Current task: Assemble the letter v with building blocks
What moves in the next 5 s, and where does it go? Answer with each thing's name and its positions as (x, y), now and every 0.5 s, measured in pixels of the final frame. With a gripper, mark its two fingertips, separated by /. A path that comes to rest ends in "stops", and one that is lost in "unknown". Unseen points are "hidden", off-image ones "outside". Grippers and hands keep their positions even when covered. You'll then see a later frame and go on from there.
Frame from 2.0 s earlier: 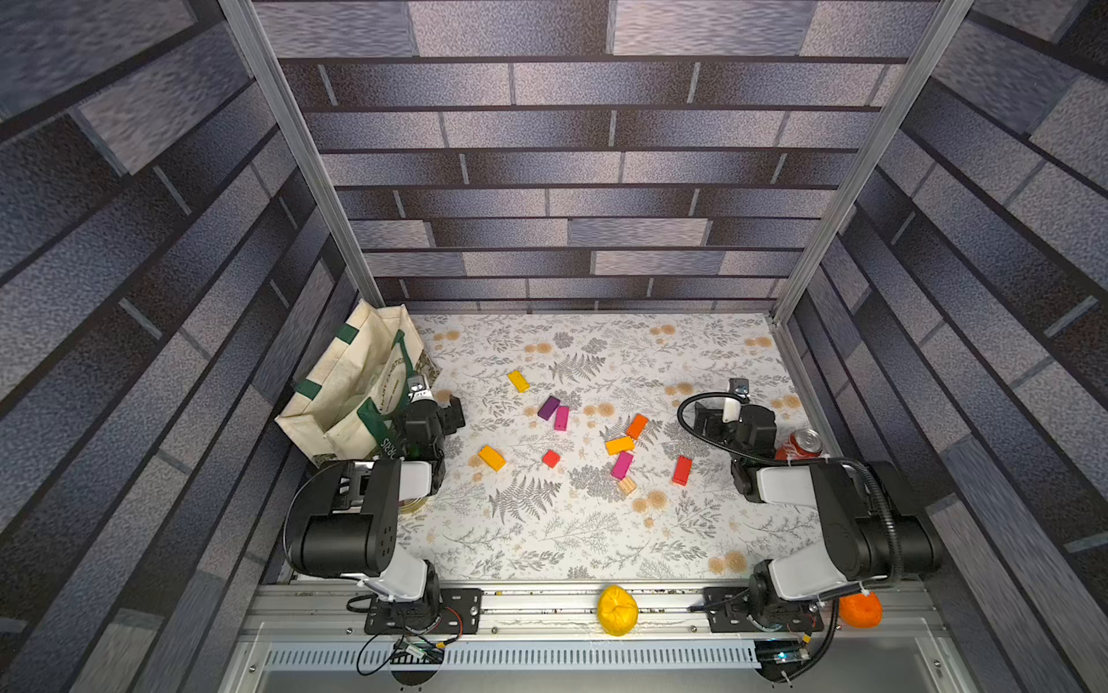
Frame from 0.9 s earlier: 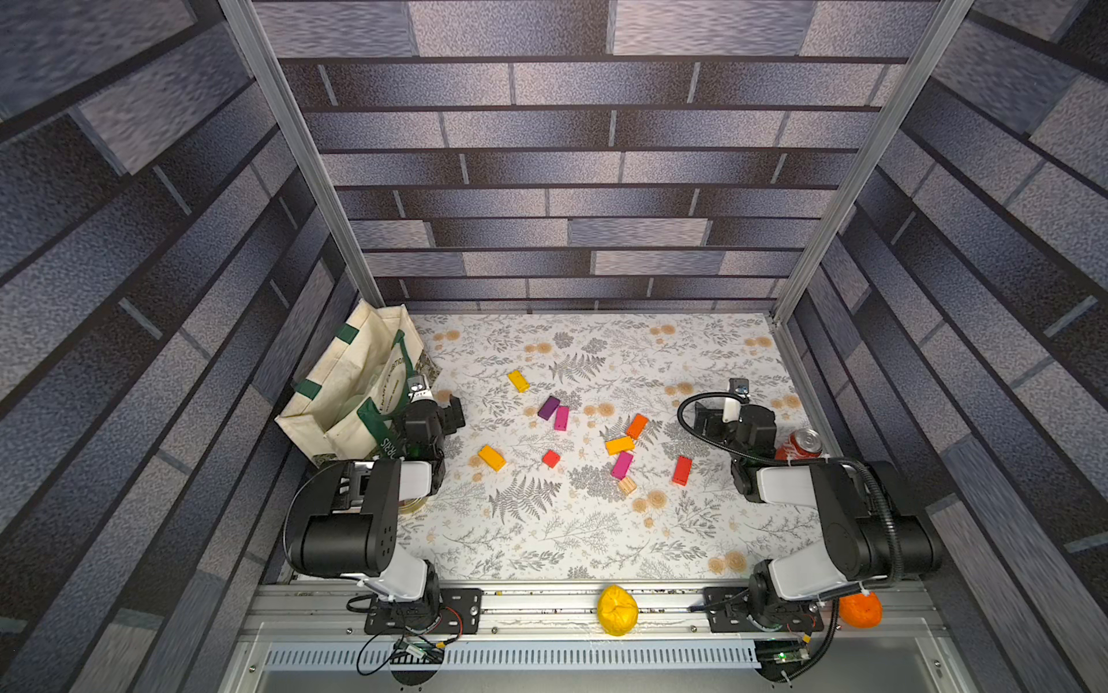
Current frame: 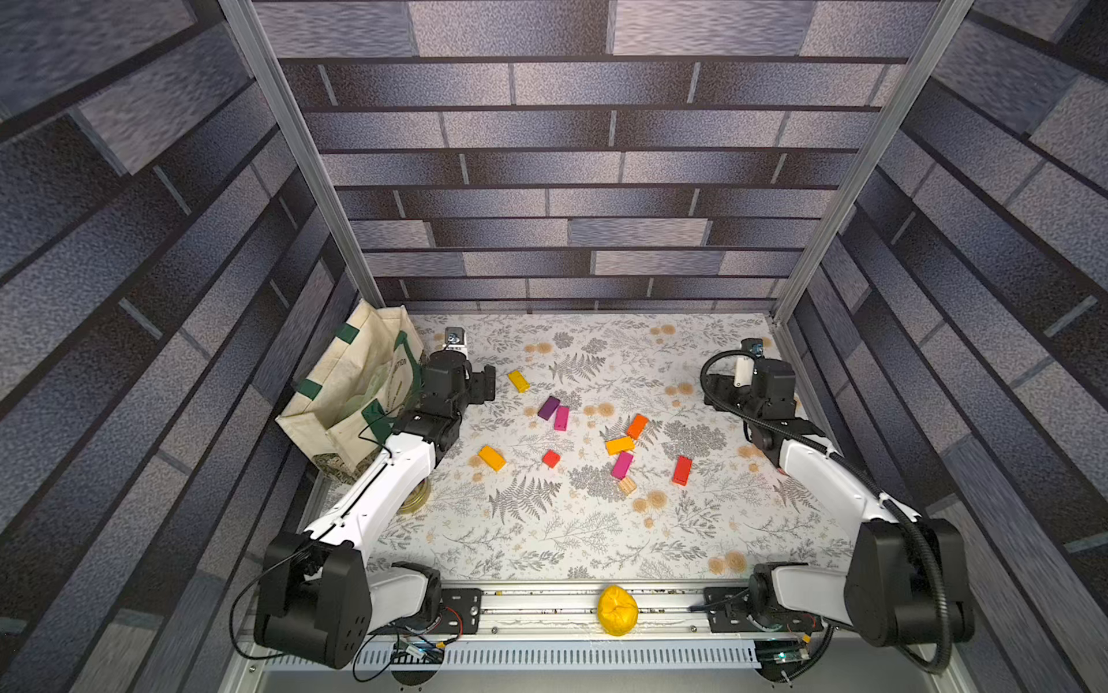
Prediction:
yellow rectangular block: (518, 381) (518, 381) (518, 381) (518, 381) (518, 381) (518, 381) (516, 384) (504, 402) stops
robot's left gripper: (442, 367)/(486, 368) (451, 352)/(491, 352) (485, 379)/(515, 374) (496, 380)/(524, 371) (504, 375)/(529, 367) (504, 385)/(527, 379) (510, 386)/(520, 383) (497, 407)/(507, 403) (492, 408)/(501, 403) (482, 414)/(510, 398) (476, 394)/(509, 372)
robot's right gripper: (706, 377)/(740, 379) (707, 381)/(742, 386) (672, 382)/(705, 386) (665, 391)/(699, 396) (668, 398)/(703, 403) (668, 402)/(704, 408) (669, 406)/(705, 413) (657, 413)/(690, 418) (632, 422)/(665, 426) (616, 415)/(649, 418) (605, 406)/(638, 406)

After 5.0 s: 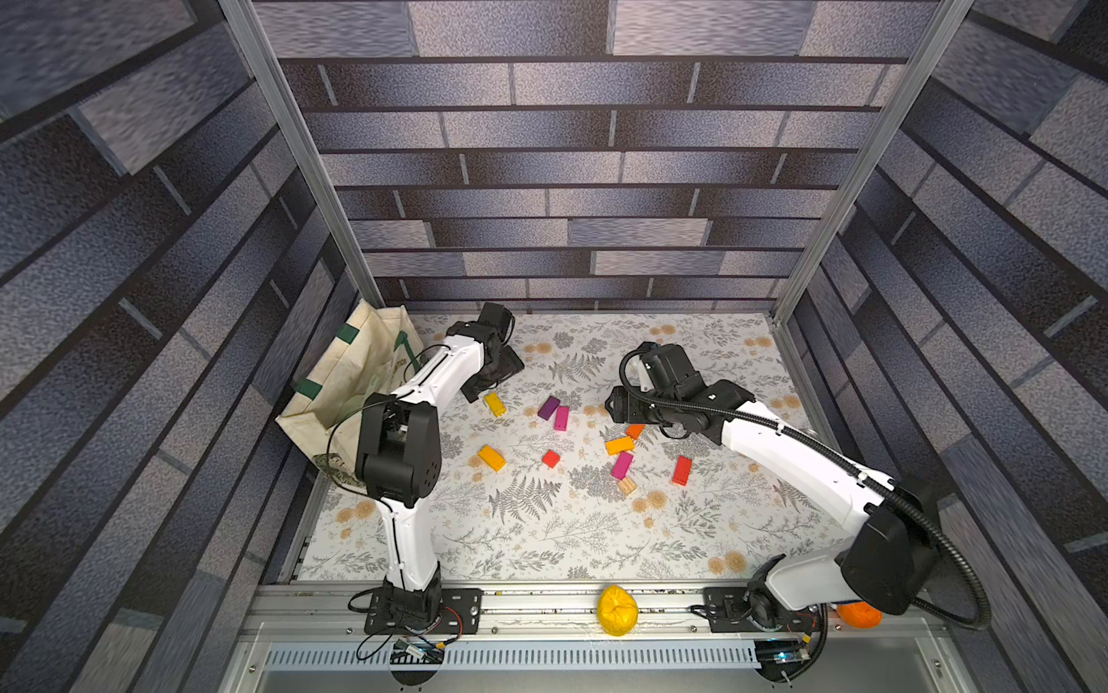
robot's left gripper: (476, 394)/(509, 372) (441, 385)/(472, 359) (430, 416)/(458, 390) (415, 410)/(444, 385) (411, 412)/(441, 387) (411, 412)/(441, 387) (410, 412)/(440, 387) (412, 413)/(442, 389) (419, 412)/(449, 389) (424, 415)/(454, 391) (428, 415)/(456, 392)
robot's right gripper: (605, 406)/(638, 406) (560, 415)/(592, 408) (497, 459)/(525, 440) (485, 475)/(507, 456) (483, 473)/(503, 453) (481, 473)/(500, 453) (486, 468)/(497, 457) (488, 467)/(497, 458) (495, 456)/(504, 449) (504, 446)/(514, 440) (507, 436)/(517, 430)

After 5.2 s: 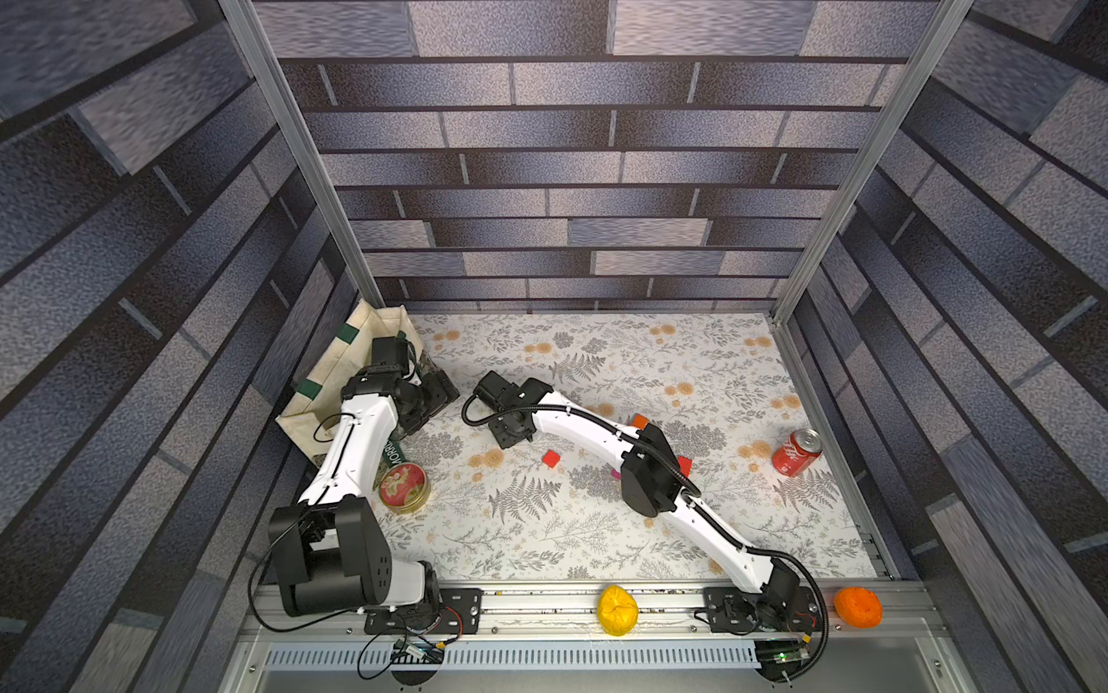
robot's left gripper: (429, 417)/(458, 393) (433, 418)/(462, 395) (439, 420)/(468, 398) (438, 419)/(467, 398) (438, 419)/(467, 397) (438, 419)/(467, 397) (438, 419)/(467, 397) (440, 419)/(471, 397) (444, 419)/(475, 398) (460, 422)/(483, 408) (483, 414)/(491, 408)

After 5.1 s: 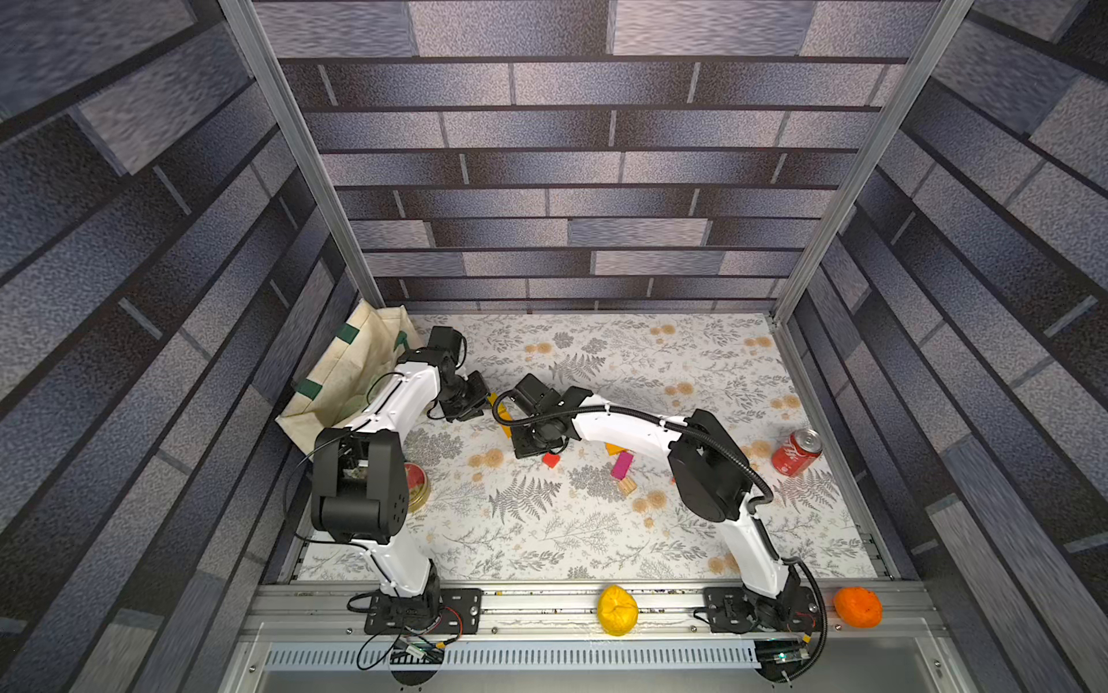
robot's left gripper: (483, 413)/(491, 407) (484, 422)/(491, 417) (484, 426)/(491, 421) (485, 427)/(491, 423) (485, 432)/(490, 428) (485, 434)/(491, 431) (485, 435)/(491, 431) (485, 436)/(491, 433) (484, 437)/(489, 433) (486, 438)/(492, 434) (495, 436)/(502, 433)
robot's right gripper: (519, 450)/(520, 450) (521, 455)/(521, 455) (518, 449)/(519, 449) (518, 444)/(518, 444) (514, 439)/(515, 439) (513, 436)/(513, 436) (511, 433)/(512, 433) (511, 431)/(511, 431) (511, 428)/(511, 428) (525, 441)/(525, 441) (548, 410)/(548, 410)

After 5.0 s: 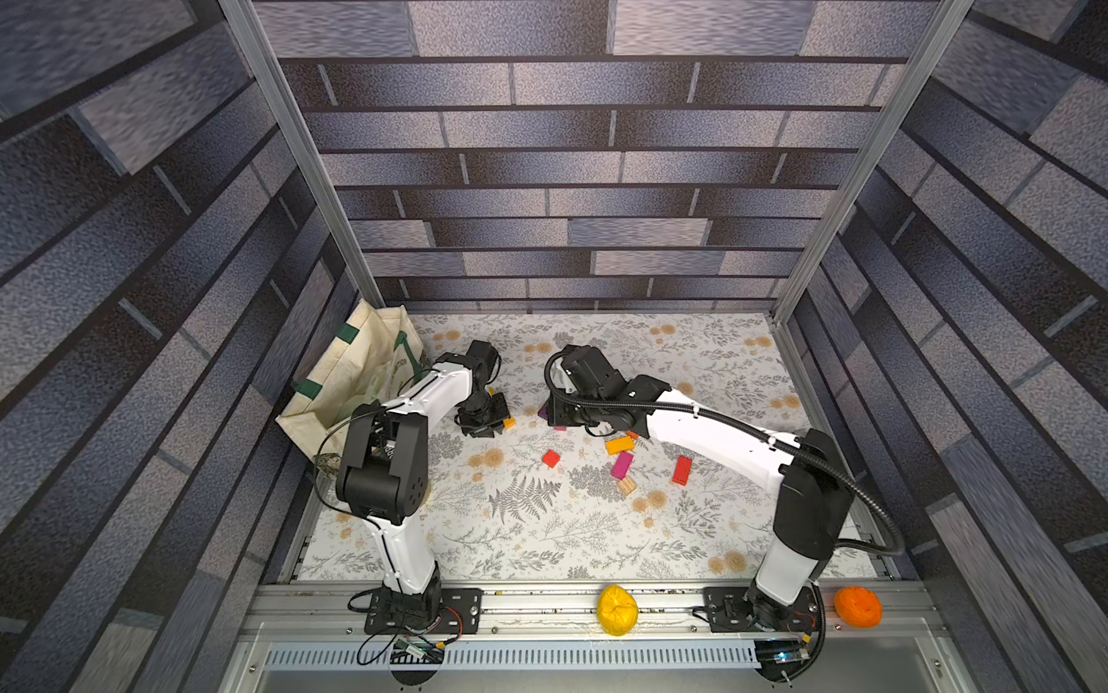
small red cube: (551, 459) (551, 459) (551, 459) (551, 459) (551, 459) (549, 458) (543, 455) (528, 445) (512, 437) stops
robot's left gripper: (495, 436)/(502, 433) (506, 429)/(531, 432) (527, 443)/(558, 453) (529, 457)/(563, 467) (535, 462)/(561, 470) (536, 461)/(558, 468) (539, 458)/(551, 461) (516, 450)/(529, 448) (504, 442)/(516, 438) stops
robot's right gripper: (548, 410)/(548, 410) (598, 417)/(603, 417) (621, 428)/(634, 430) (619, 432)/(634, 433) (615, 435)/(631, 436) (612, 433)/(628, 435) (606, 426)/(622, 428) (601, 424)/(617, 425) (597, 419)/(613, 420) stops

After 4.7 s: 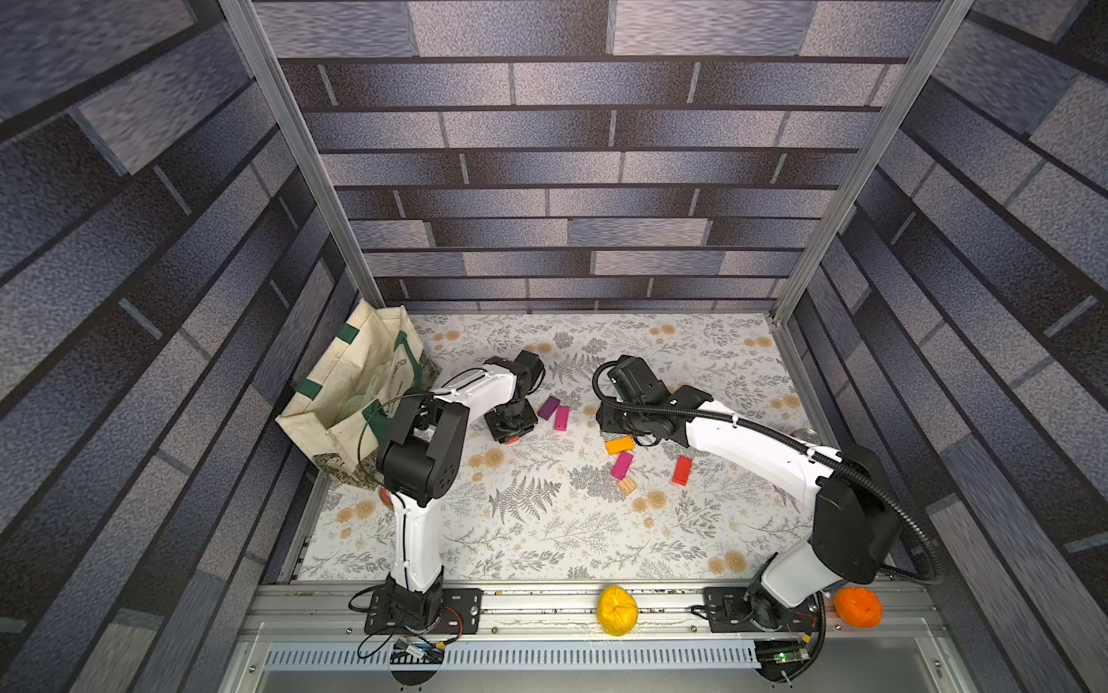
robot's left gripper: (505, 442)/(519, 436) (509, 441)/(522, 435) (508, 442)/(529, 432) (508, 435)/(537, 418) (481, 449)/(500, 434) (471, 456)/(478, 449) (475, 459)/(480, 454) (476, 469)/(486, 460) (478, 462)/(488, 452) (486, 458)/(493, 451) (488, 457)/(496, 450)
robot's right gripper: (598, 415)/(613, 416) (599, 415)/(614, 416) (598, 415)/(614, 416) (597, 414)/(612, 416) (578, 425)/(592, 427) (533, 448)/(533, 448) (518, 452)/(518, 452) (515, 449)/(515, 449) stops

